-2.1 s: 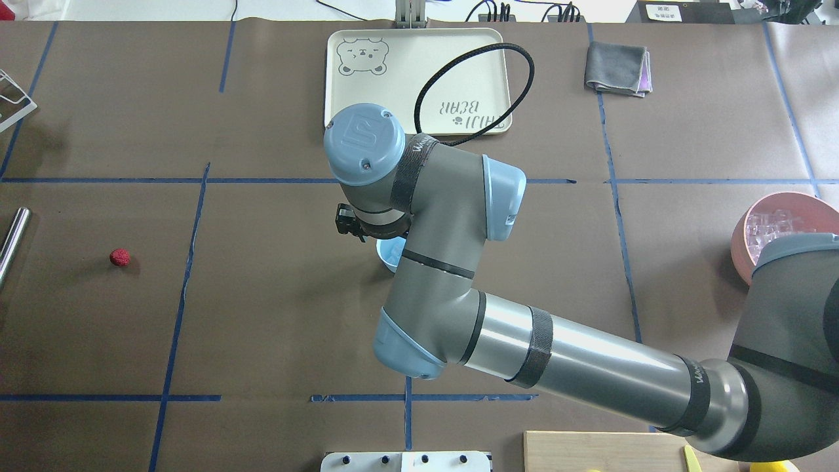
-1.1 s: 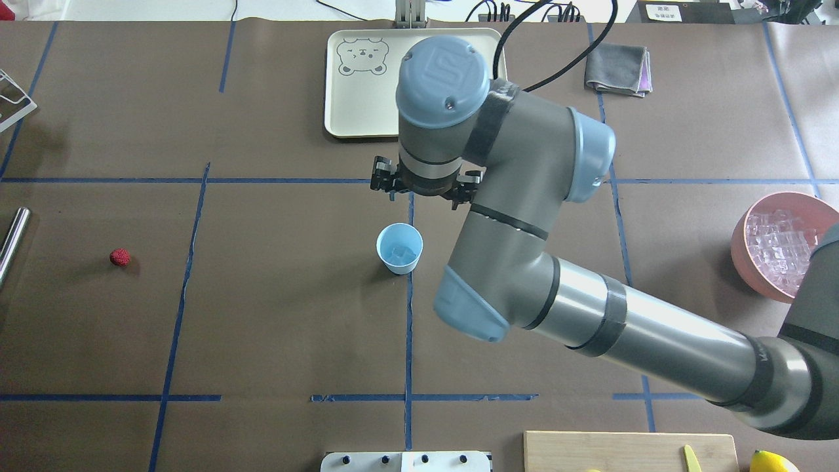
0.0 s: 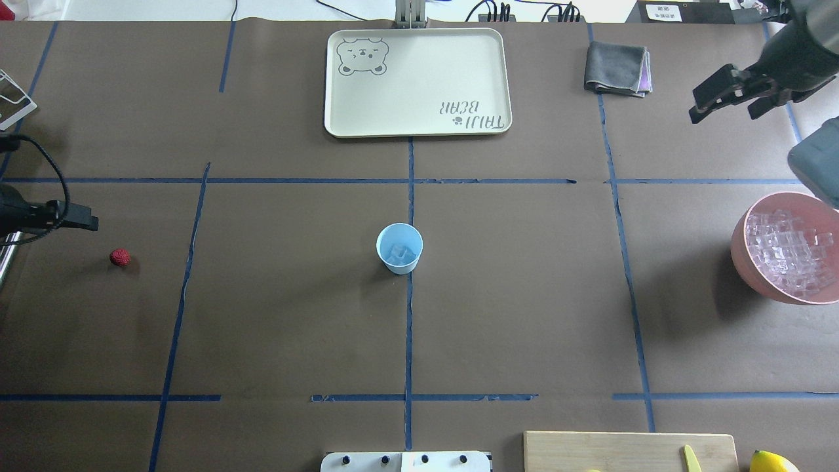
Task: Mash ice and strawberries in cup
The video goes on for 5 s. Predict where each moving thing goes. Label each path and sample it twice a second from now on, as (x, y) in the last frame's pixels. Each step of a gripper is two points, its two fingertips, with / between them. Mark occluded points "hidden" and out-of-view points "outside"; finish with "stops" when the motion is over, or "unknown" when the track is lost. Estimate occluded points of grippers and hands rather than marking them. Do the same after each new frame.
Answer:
red strawberry: (121, 257) (121, 257) (121, 257) (121, 257) (126, 256) (147, 249) (217, 216) (309, 194) (383, 221) (396, 242) (396, 244)
robot's left gripper: (46, 228)/(97, 224) (84, 245)/(132, 243) (99, 252)/(146, 250) (103, 256)/(147, 254) (119, 256)/(137, 255) (136, 253)/(153, 252) (215, 211)/(233, 208) (306, 193)/(324, 187) (382, 226)/(399, 220) (390, 248)/(407, 242) (389, 247)/(407, 241)
robot's right gripper: (686, 119)/(740, 115) (750, 126)/(803, 119) (795, 142)/outside (806, 146)/outside (810, 147)/outside outside outside outside stops

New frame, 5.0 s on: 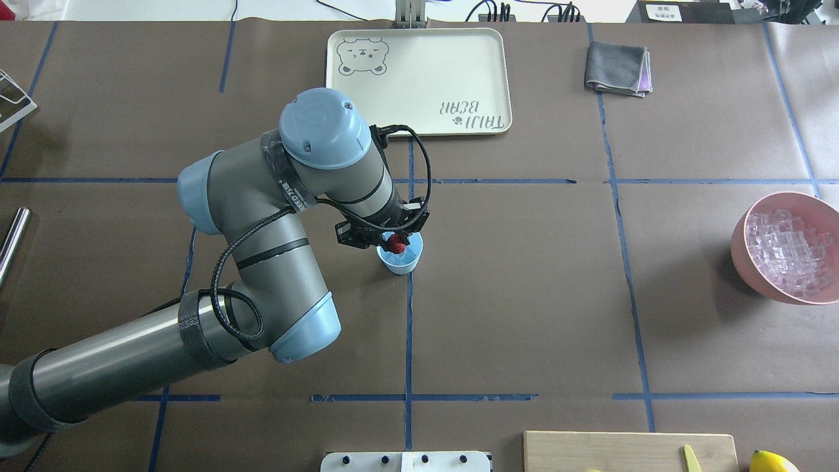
robot's left gripper: (389, 247)/(407, 241) (385, 243)/(416, 233) (369, 236)/(419, 221) (300, 216)/(352, 205) (152, 192)/(209, 195) (28, 199)/(85, 208) outside/(44, 212) outside/(28, 224) outside/(24, 232) outside/(27, 232) outside/(36, 232)

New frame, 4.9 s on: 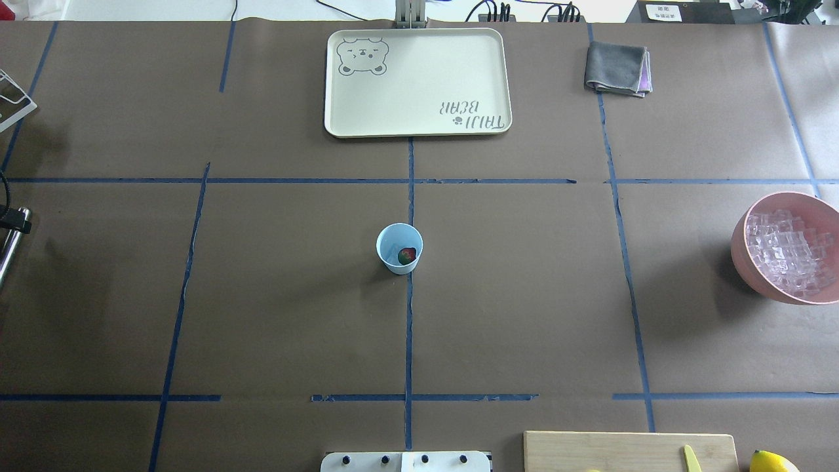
steel muddler with black tip: (5, 258) (7, 259) (9, 260) (14, 260) (15, 245) (43, 189) (122, 140) (208, 116) (242, 97) (286, 121) (362, 204)
robot's left gripper: outside/(33, 230) outside/(43, 236) (0, 237)/(40, 241) (25, 241)/(42, 243) (25, 223)/(38, 224) (45, 171)/(59, 173) (131, 96)/(146, 100) (210, 83)/(224, 86) (229, 54)/(241, 60) (295, 111)/(311, 121) (355, 178)/(372, 189)

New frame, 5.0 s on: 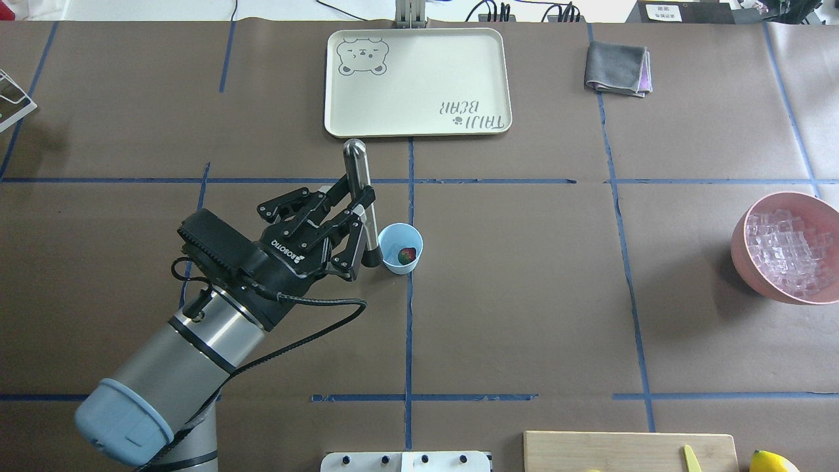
steel muddler with black tip: (363, 205) (378, 205) (387, 203) (390, 204) (394, 208) (396, 212) (396, 212) (396, 212) (394, 203) (390, 183) (384, 156)
robot's left gripper: (355, 178)/(372, 189) (369, 181)/(386, 189) (378, 181)/(393, 188) (382, 183)/(398, 190) (385, 186)/(400, 193) (391, 187)/(406, 195) (391, 187)/(406, 194) (390, 187)/(405, 195) (390, 188)/(405, 195) (383, 169)/(398, 176) (374, 129)/(391, 137)

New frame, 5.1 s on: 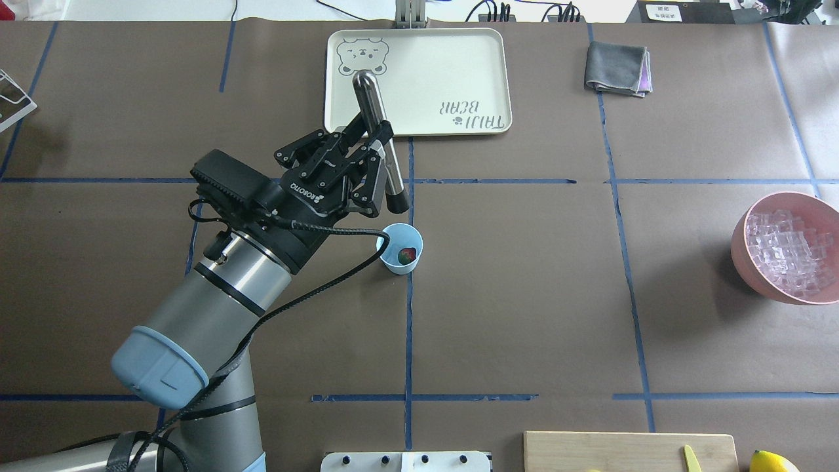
steel muddler with black tip: (381, 143) (348, 130) (267, 121) (183, 158) (100, 194) (34, 225) (14, 240) (0, 250) stops
robot's left gripper: (371, 116)/(389, 124) (341, 104)/(356, 107) (252, 94)/(264, 92) (151, 128)/(163, 123) (79, 179)/(93, 175) (33, 206)/(48, 207) outside/(14, 229) outside/(10, 233) outside/(13, 233) outside/(25, 230) outside

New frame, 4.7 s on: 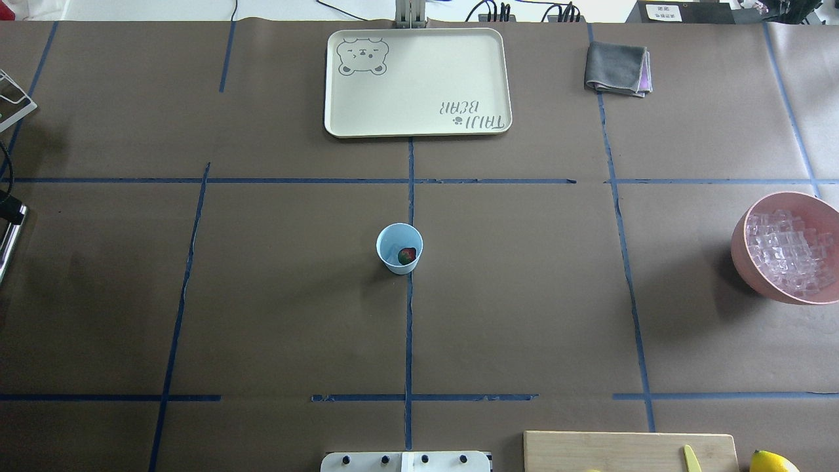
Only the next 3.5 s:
robot's left gripper: outside/(22, 221) outside outside outside outside stops

